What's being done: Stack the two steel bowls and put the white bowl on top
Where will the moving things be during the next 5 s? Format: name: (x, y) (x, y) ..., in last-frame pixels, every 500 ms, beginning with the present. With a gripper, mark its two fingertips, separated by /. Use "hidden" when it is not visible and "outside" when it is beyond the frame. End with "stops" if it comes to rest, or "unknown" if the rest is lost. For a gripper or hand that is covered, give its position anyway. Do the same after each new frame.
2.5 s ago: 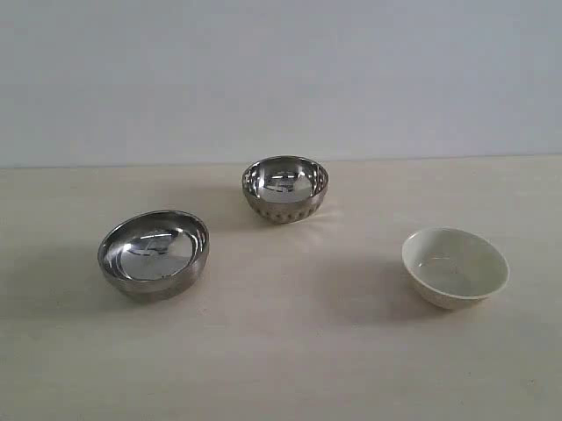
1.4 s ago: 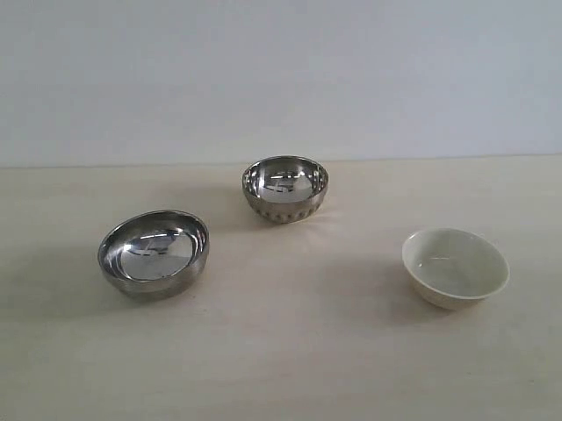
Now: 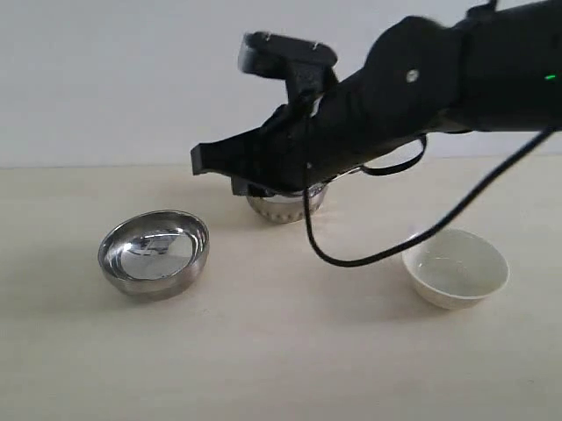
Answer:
plain steel bowl: (154, 255) (154, 255) (154, 255) (154, 255) (146, 244) (186, 229) (249, 241) (286, 254) (290, 266) stops
robot's right gripper: (232, 187)/(247, 187) (191, 222)/(227, 224) (191, 248)/(225, 249) (178, 262)/(212, 263) (192, 266)/(193, 266) (229, 202)/(229, 202) (304, 237)/(304, 237) (332, 249)/(333, 249) (332, 263)/(332, 263) (320, 267)/(345, 267) (369, 191)/(397, 192)

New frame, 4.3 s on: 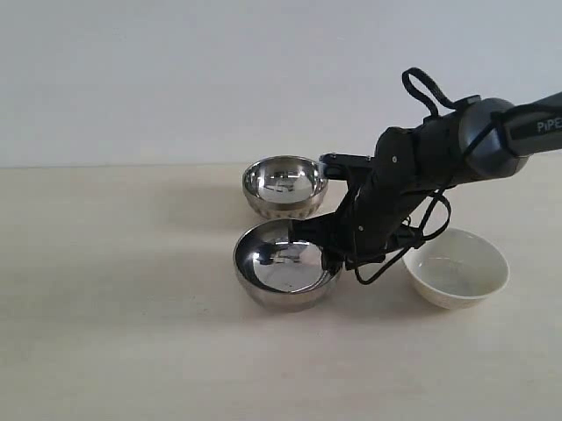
dimpled steel bowl: (285, 189) (285, 189) (285, 189) (285, 189) (281, 189) (277, 189) (274, 182) (279, 160) (294, 154) (295, 200) (278, 226)
robot's right gripper: (322, 266)/(342, 267) (329, 222)/(355, 223) (411, 174)/(441, 176) (355, 140)/(380, 144) (306, 175)/(327, 178) (309, 178)/(330, 180) (301, 199)/(318, 202) (315, 148)/(318, 149) (325, 151)/(328, 152) (348, 213)/(351, 213) (309, 224)/(311, 224)

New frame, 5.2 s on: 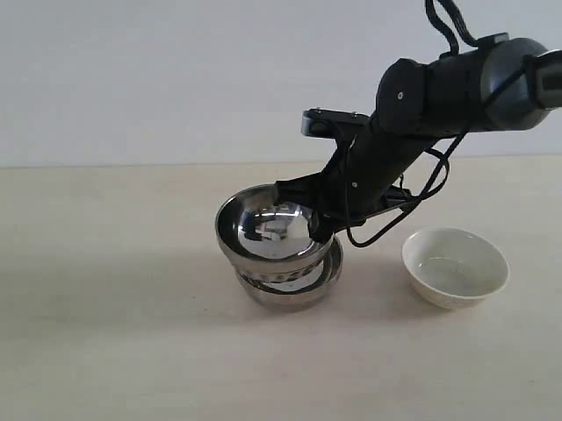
plain steel bowl: (288, 264) (288, 264) (278, 268) (269, 272) stops
dimpled steel bowl: (275, 233) (296, 242) (286, 233) (277, 225) (263, 226) (263, 232) (266, 237) (267, 245) (265, 262) stops
robot's right gripper: (312, 233)/(315, 233) (333, 243)/(336, 243) (316, 252)/(318, 252) (313, 229)/(315, 230) (300, 230)/(302, 230) (299, 233)/(302, 233) (305, 246)/(307, 247) (304, 242)/(307, 242) (292, 241)/(319, 243) (330, 189)/(358, 193) (444, 196)/(477, 201)

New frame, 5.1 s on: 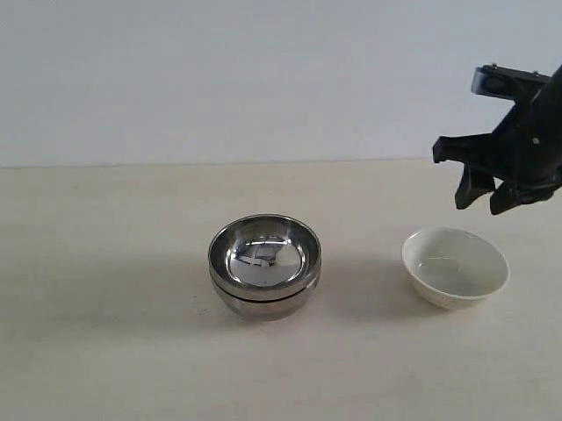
white bowl: (455, 268) (455, 268) (455, 268) (452, 266) (441, 244) (401, 205) (312, 206) (268, 215) (265, 232) (264, 244) (266, 258)
robot's right gripper: (455, 203)/(487, 209) (481, 243)/(514, 248) (478, 251)/(510, 256) (474, 274)/(505, 279) (484, 262)/(484, 262) (425, 194)/(425, 194) (328, 178)/(328, 178) (306, 218)/(307, 218) (302, 233)/(302, 233) (301, 232)/(301, 232) (285, 230)/(315, 235)

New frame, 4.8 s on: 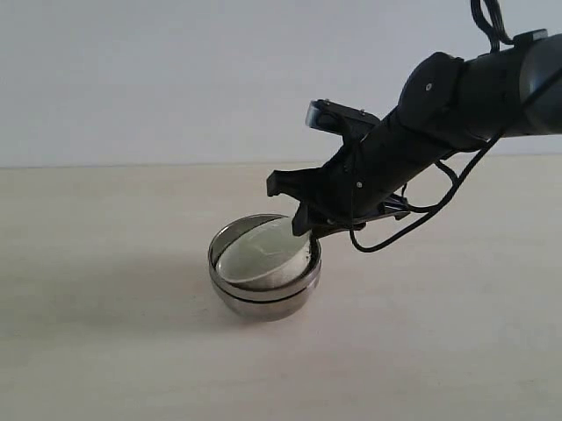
robot's right gripper: (292, 231)/(309, 233) (286, 232)/(316, 236) (304, 243)/(304, 243) (294, 246)/(324, 247) (310, 252)/(310, 252) (311, 255)/(311, 255) (310, 247)/(310, 247) (382, 186)/(382, 186) (497, 186)/(498, 186) (523, 259)/(523, 259) (520, 277)/(521, 277)

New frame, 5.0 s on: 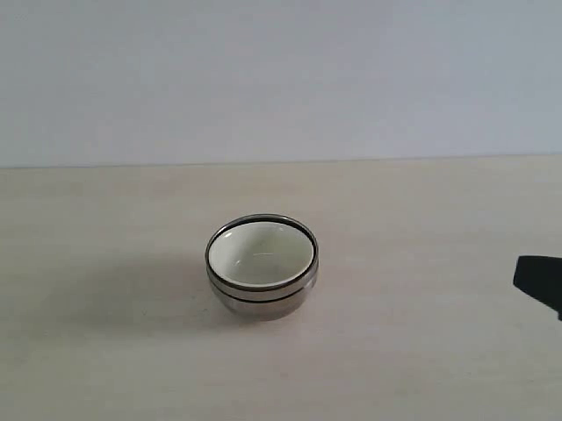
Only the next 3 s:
robot's right gripper: (520, 277)/(521, 277) outside outside outside outside outside outside

